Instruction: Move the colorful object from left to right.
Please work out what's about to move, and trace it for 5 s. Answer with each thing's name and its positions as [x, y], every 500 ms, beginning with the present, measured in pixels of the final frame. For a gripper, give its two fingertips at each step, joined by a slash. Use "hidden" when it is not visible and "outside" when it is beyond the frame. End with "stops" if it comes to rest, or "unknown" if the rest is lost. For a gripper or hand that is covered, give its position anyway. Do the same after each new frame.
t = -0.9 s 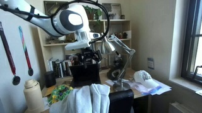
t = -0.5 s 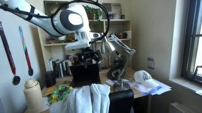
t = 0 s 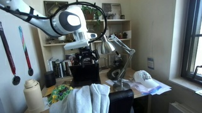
gripper: [96, 66]/[84, 67] [82, 64]/[71, 67] [71, 72]/[61, 75] [66, 81]/[56, 85] [64, 86]/[55, 90] [65, 86]/[56, 90] [67, 87]/[58, 90] [68, 89]/[60, 93] [69, 89]/[62, 92] [70, 89]/[63, 92] [70, 90]/[65, 92]

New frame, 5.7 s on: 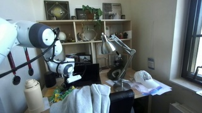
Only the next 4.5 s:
multicolored garland: [62, 91] [63, 88] [64, 86] [66, 77] [76, 72] [91, 72] [100, 77] hidden hidden hidden
gripper: [68, 90]/[68, 90] [66, 85]/[66, 85] [65, 81]/[64, 81] [65, 72]/[64, 72] [75, 64]/[75, 64] [92, 66]/[92, 66] [100, 70]/[100, 70] [105, 75]/[104, 76] [108, 75]/[103, 77] [105, 69]/[96, 73]

